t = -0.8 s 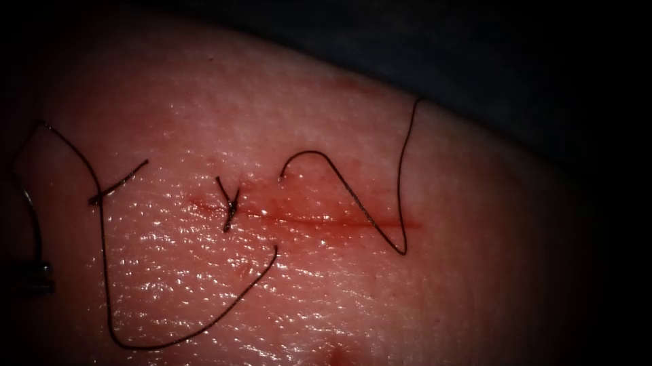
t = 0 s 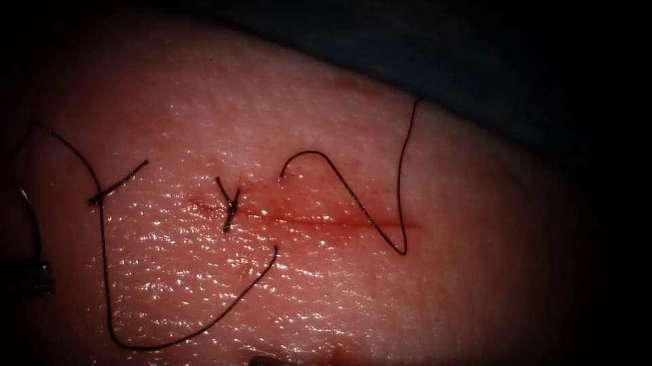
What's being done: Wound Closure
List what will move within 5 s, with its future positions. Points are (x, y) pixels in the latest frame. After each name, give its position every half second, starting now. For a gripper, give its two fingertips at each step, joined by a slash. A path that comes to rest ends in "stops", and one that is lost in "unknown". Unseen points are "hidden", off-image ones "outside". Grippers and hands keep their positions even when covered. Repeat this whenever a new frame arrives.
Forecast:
black suture thread: (229, 232) (229, 232) (229, 232) (229, 232) (229, 232) (228, 235) (226, 239) (225, 245) (219, 250) (217, 252) (224, 250)
curved suture needle: (32, 216) (37, 210) (42, 204) (44, 205) (45, 208) (41, 203) (37, 198) (12, 170) hidden hidden (17, 163)
left gripper: (50, 266)/(53, 288) (56, 261)/(59, 283) (62, 256)/(65, 278) (64, 261)/(67, 283) (64, 267)/(68, 290) (60, 265)/(64, 287) (56, 262)/(60, 283) (26, 219)/(31, 243) (13, 209)/(17, 233) (20, 215)/(24, 239) (40, 224)/(45, 249)
right gripper: (251, 361)/(257, 365) (265, 309)/(269, 342) (278, 256)/(282, 317) (274, 246)/(279, 307) (264, 245)/(272, 301) (257, 273)/(262, 308) (250, 300)/(253, 316) outside outside outside outside

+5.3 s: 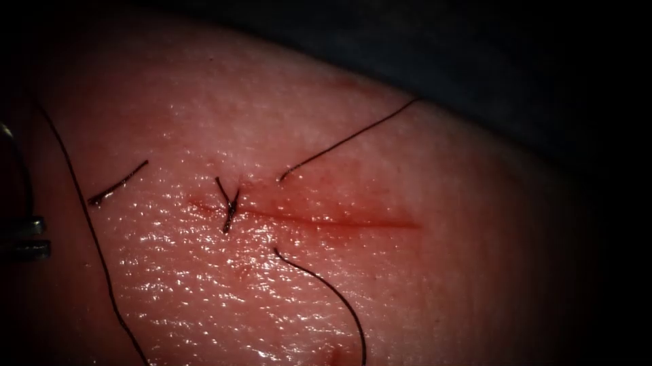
black suture thread: (232, 249) (236, 249) (220, 250) (219, 250) (220, 249) (220, 249) (220, 249) (220, 249) (220, 250) (218, 253) (211, 255)
curved suture needle: (20, 163) (12, 160) hidden hidden (2, 177) (3, 183) (5, 190) (5, 191) (5, 191) (5, 190) hidden
left gripper: (44, 225)/(49, 249) (32, 215)/(37, 239) outside outside (21, 226)/(28, 248) (23, 232)/(29, 254) (25, 240)/(31, 261) (25, 242)/(31, 263) (25, 242)/(31, 263) (25, 240)/(31, 261) outside
right gripper: outside outside (438, 359)/(428, 365) (410, 316)/(398, 344) (363, 246)/(349, 306) (316, 239)/(307, 297) (270, 237)/(266, 290) (268, 242)/(263, 279) (267, 261)/(264, 271) (269, 290)/(267, 300) outside

